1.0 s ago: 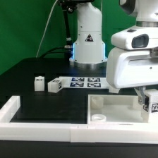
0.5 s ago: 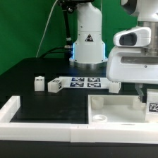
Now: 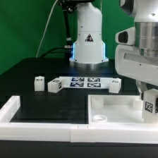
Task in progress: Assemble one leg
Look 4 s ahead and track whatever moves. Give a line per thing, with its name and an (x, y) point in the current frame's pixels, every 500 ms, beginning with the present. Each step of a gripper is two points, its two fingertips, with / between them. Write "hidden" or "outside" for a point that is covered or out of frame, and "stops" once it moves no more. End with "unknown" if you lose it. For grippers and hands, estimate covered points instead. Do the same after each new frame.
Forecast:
white table leg with tags: (152, 107) (152, 107) (152, 107) (152, 107) (150, 107) (149, 107) (145, 107) (141, 106) (138, 106)
white square tabletop: (122, 112) (122, 112) (122, 112) (122, 112) (121, 111) (119, 111) (117, 110) (115, 110) (114, 110)
gripper: (147, 101)/outside (142, 99)/outside (138, 101)/outside (137, 104)/outside (144, 103)/(156, 102) (144, 102)/(157, 103) (133, 100)/(145, 104) (125, 98)/(148, 106) (124, 97)/(150, 107)

